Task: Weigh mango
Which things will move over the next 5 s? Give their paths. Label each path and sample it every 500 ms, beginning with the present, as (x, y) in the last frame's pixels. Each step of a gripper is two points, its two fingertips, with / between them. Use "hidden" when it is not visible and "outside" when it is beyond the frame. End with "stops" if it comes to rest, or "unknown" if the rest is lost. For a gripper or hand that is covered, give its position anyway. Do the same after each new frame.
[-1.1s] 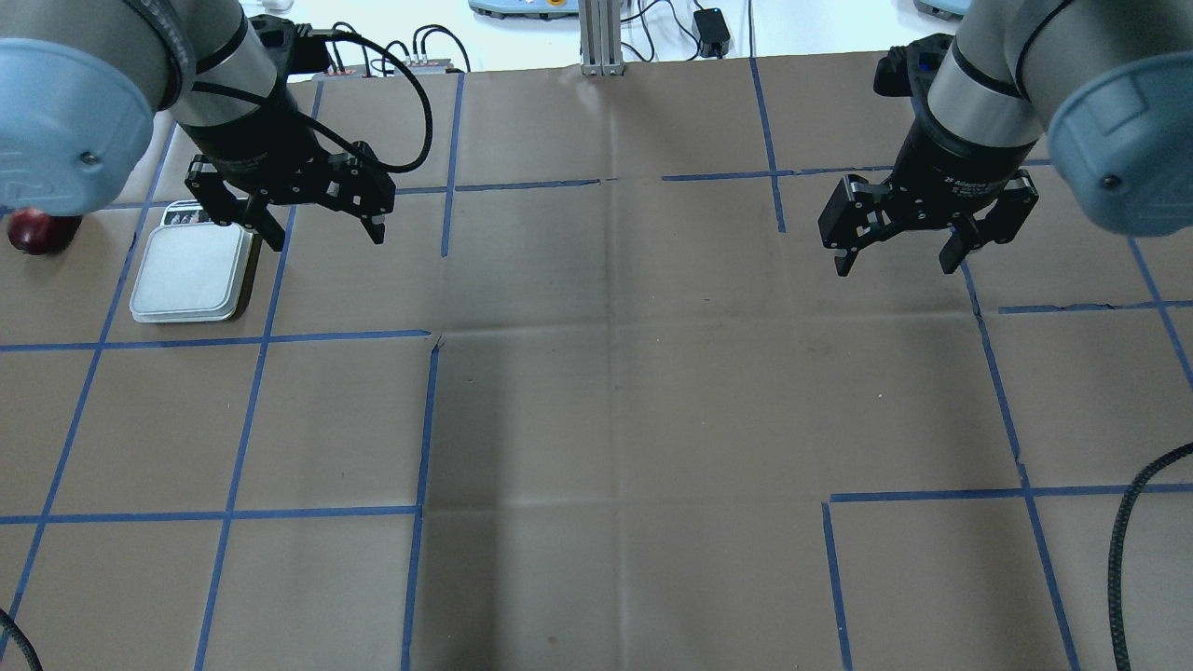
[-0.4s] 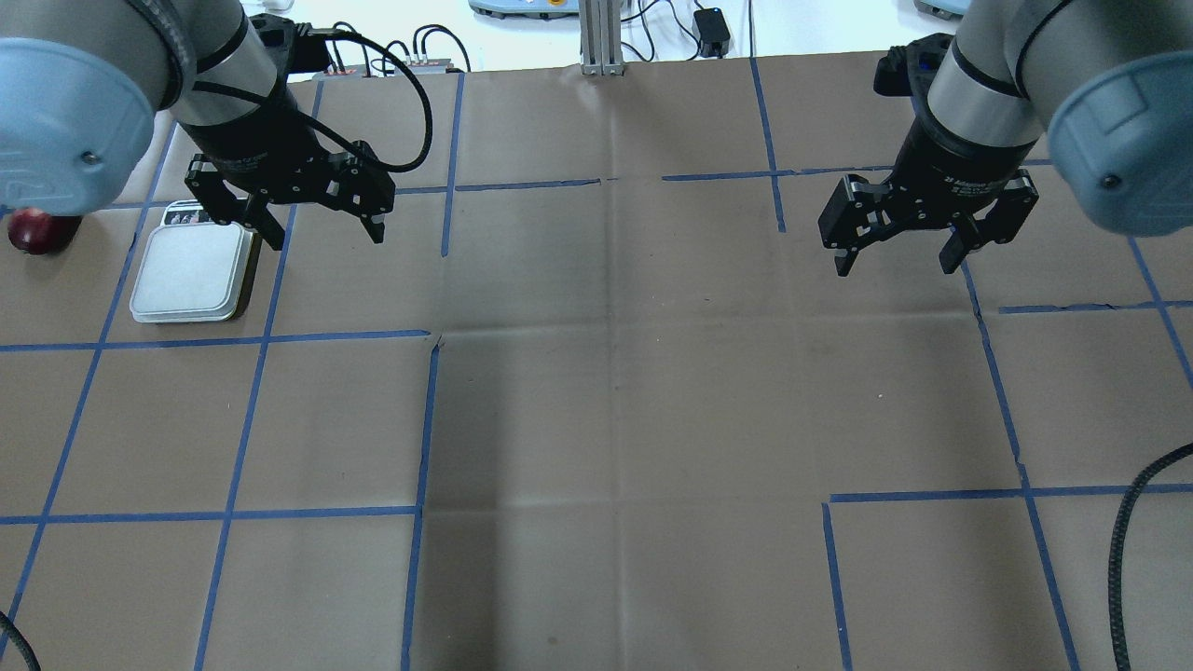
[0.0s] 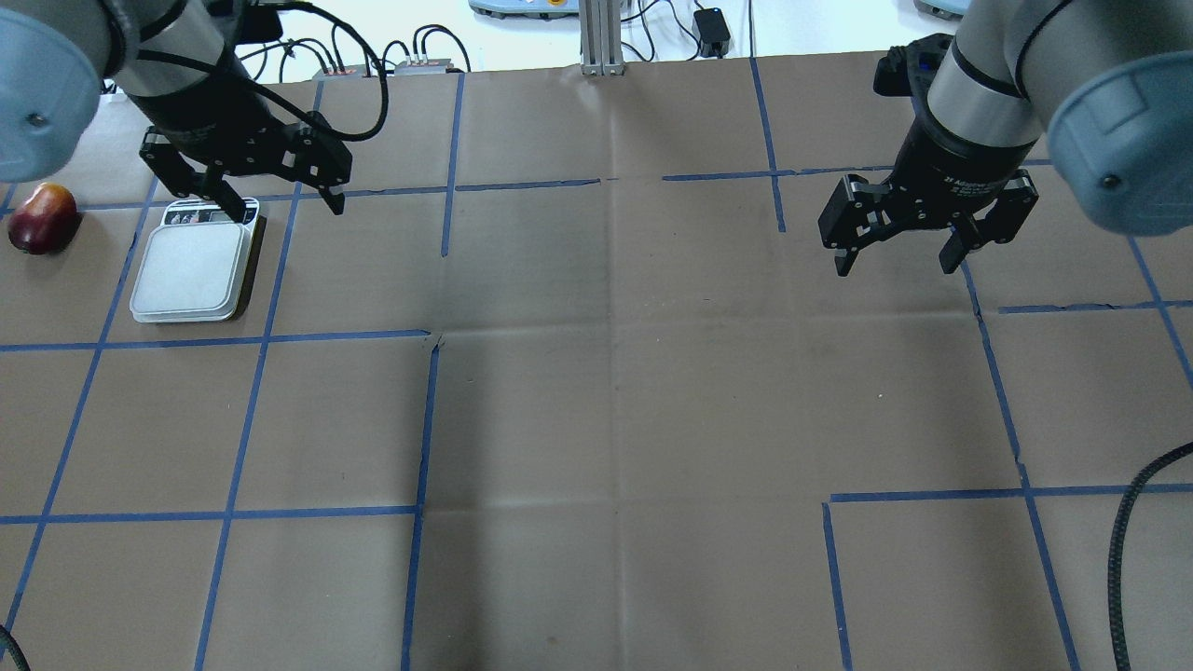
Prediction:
red mango: (43, 218) (43, 218) (43, 218) (43, 218) (43, 218) (43, 218) (43, 218) (30, 207) (17, 196) (86, 214) (148, 238)
robot's left gripper: (248, 214)/(338, 207) (89, 180)/(172, 173) outside/(6, 155) outside outside/(11, 193) (1, 210)/(50, 214) (13, 211)/(55, 215) (8, 196)/(42, 198) outside/(34, 190) (88, 217)/(128, 211) (149, 253)/(188, 248)

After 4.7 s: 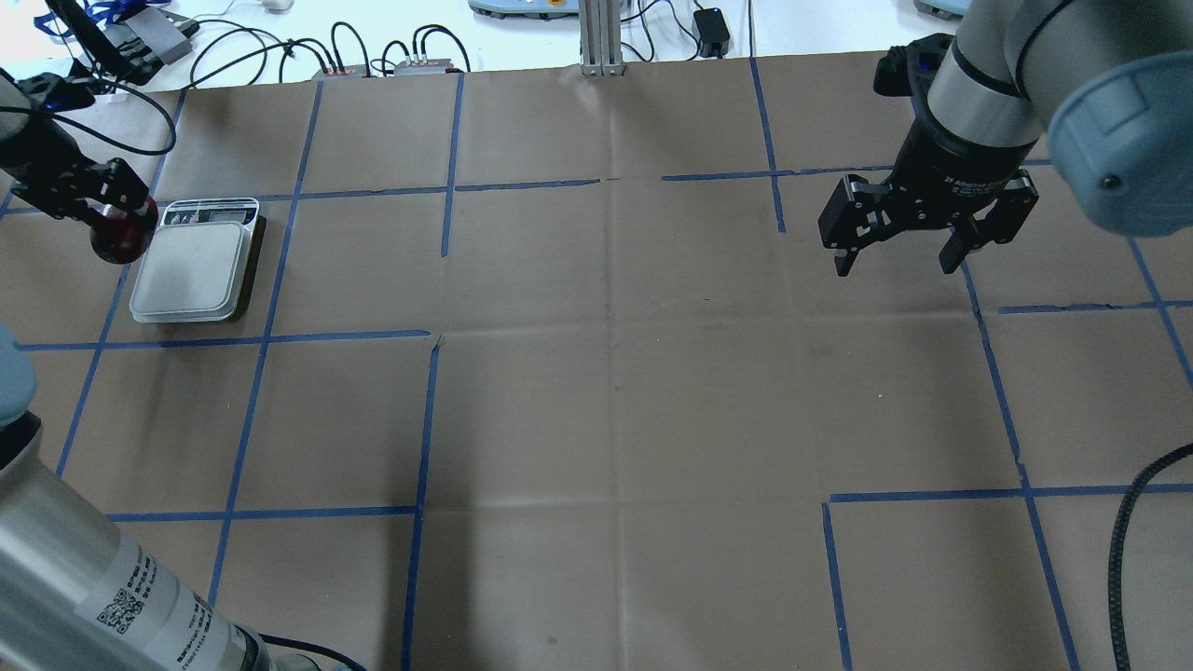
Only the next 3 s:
red mango: (125, 226) (162, 246) stops
robot's left gripper: (124, 236)/(163, 231) (140, 242)/(186, 236) (99, 190)/(167, 180) (151, 178)/(228, 158) (255, 194)/(341, 176) (284, 219)/(373, 206) (284, 227)/(374, 216)

